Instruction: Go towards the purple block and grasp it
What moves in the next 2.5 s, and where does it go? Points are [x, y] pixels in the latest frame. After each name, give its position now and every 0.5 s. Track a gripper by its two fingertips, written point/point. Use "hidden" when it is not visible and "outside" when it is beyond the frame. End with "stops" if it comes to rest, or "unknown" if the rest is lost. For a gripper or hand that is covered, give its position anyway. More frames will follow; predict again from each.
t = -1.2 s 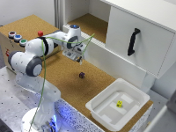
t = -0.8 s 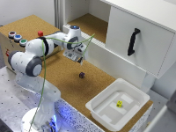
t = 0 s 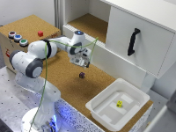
gripper: [85, 65]/[76, 62] [86, 70]/[77, 67] [87, 72]/[78, 70] [88, 74]/[79, 71] [86, 73]/[82, 72] [84, 70]/[81, 70]

